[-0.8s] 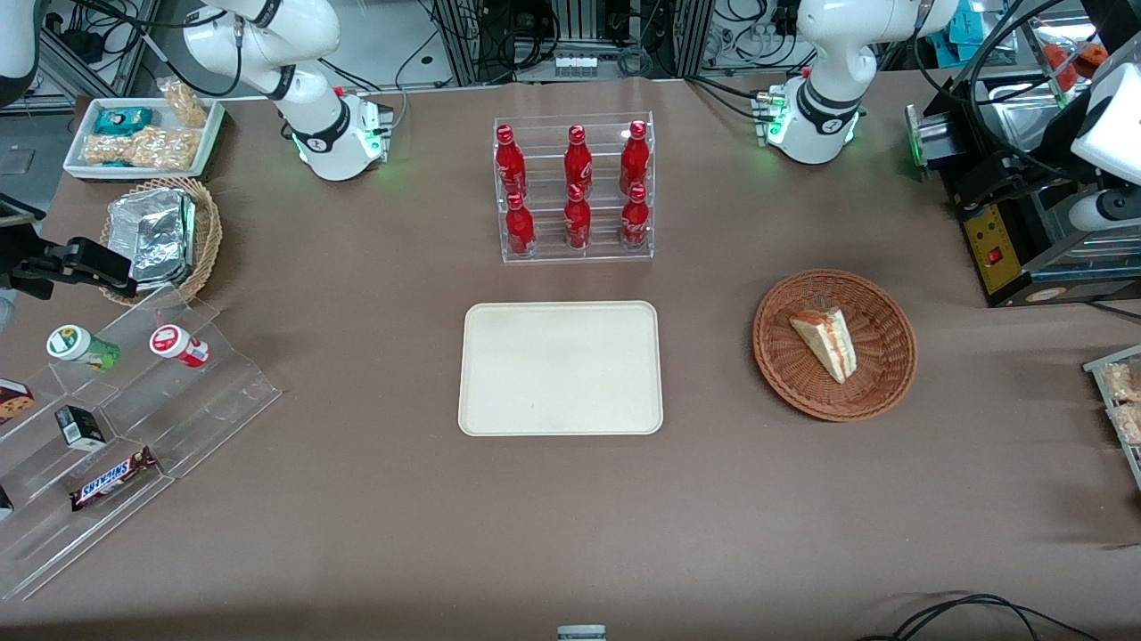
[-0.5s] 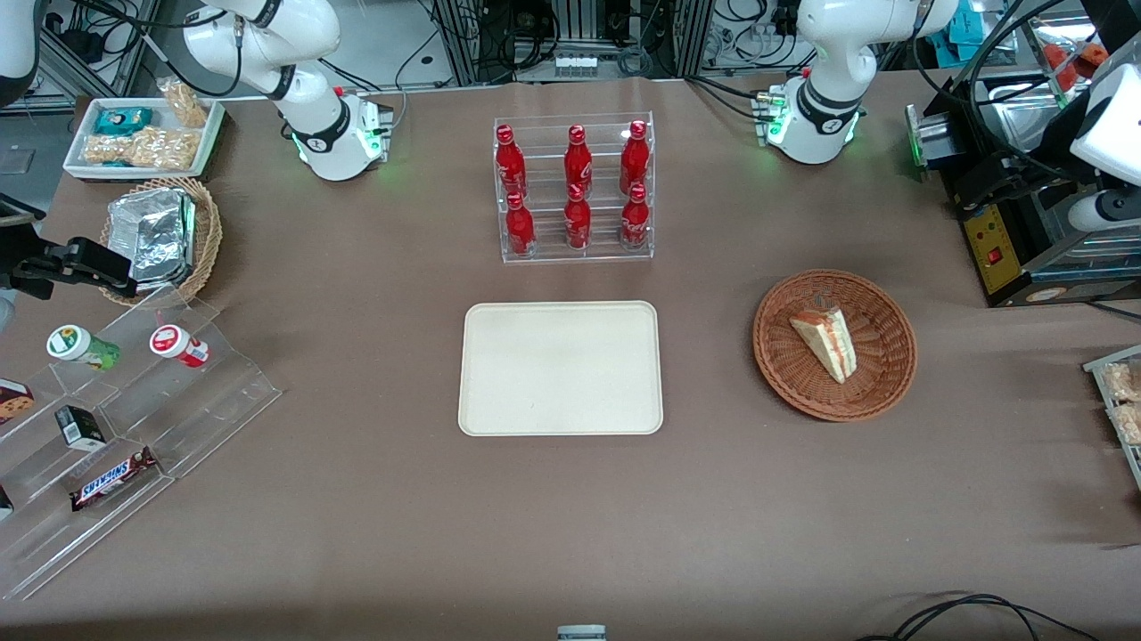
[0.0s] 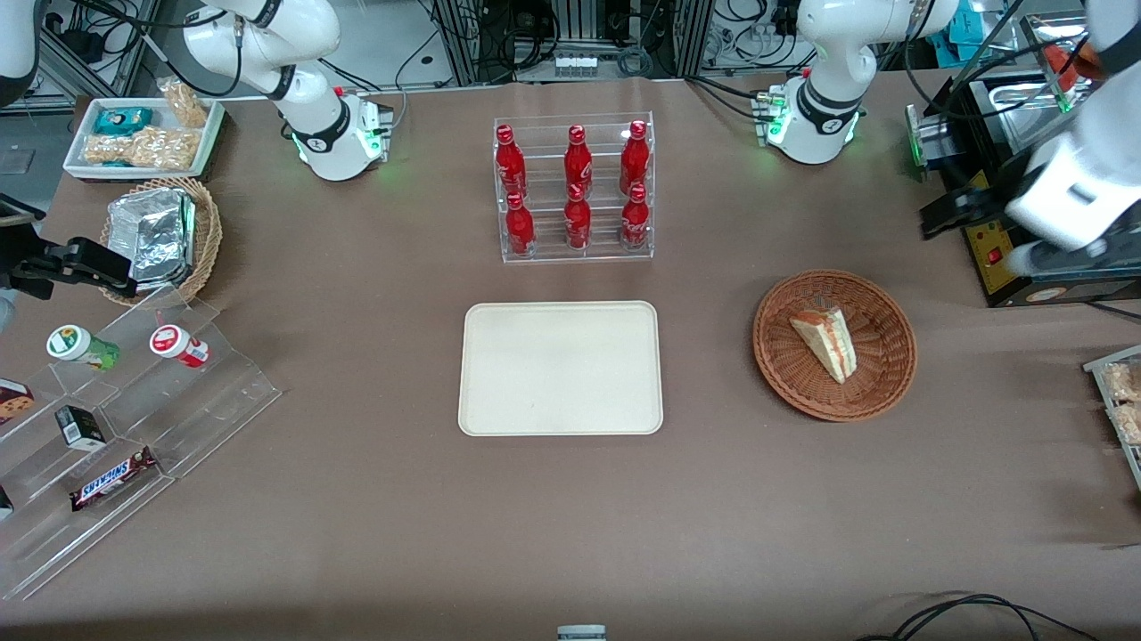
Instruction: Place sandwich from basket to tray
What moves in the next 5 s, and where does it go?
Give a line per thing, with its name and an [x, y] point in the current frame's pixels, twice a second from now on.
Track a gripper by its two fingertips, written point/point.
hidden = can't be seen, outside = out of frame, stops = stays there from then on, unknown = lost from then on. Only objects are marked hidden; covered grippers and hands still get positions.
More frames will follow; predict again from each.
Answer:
triangular sandwich: [827, 342] [827, 342] [827, 342] [827, 342] [827, 342] [827, 342] [826, 346] [724, 364] [600, 357] [581, 354] [581, 354]
gripper: [924, 233]/[995, 223] [762, 265]/[826, 266] [787, 270]/[849, 263] [813, 327]/[859, 301] [811, 338]/[845, 306] [812, 340]/[834, 319] [829, 328]/[837, 323] [715, 329]/[724, 327] [603, 328]/[611, 328] [559, 346]/[587, 342] [564, 360]/[612, 349]

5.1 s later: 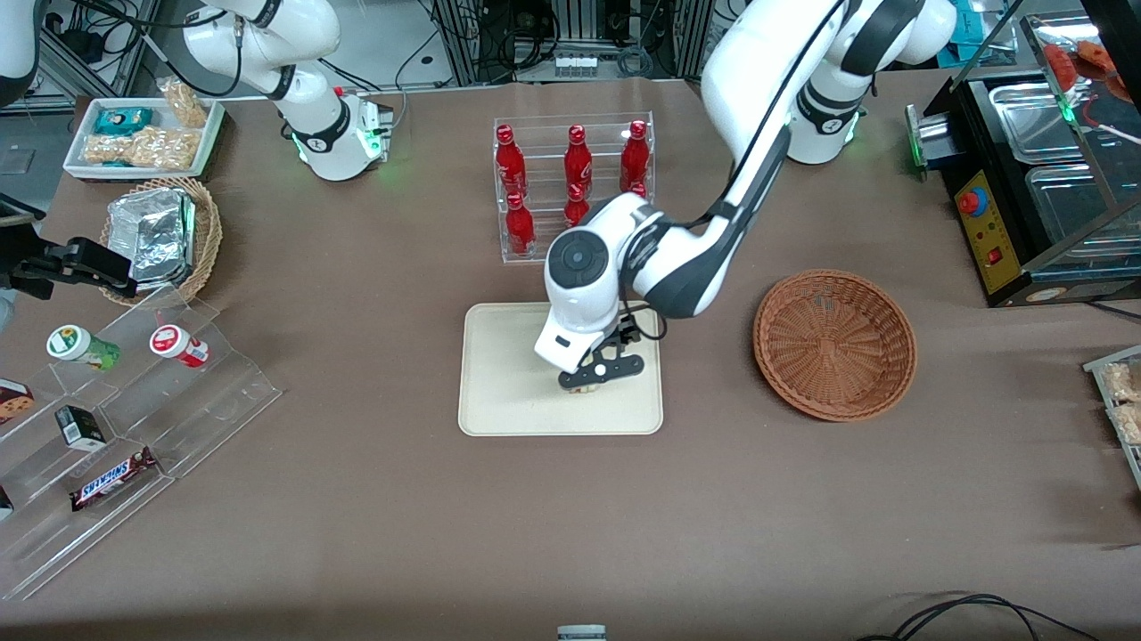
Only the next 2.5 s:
gripper: [570, 360]/[619, 348] [671, 341]/[729, 321] [802, 316]/[867, 294] [957, 273]/[1025, 245] [955, 232]/[1023, 207] [950, 234]/[1021, 217]

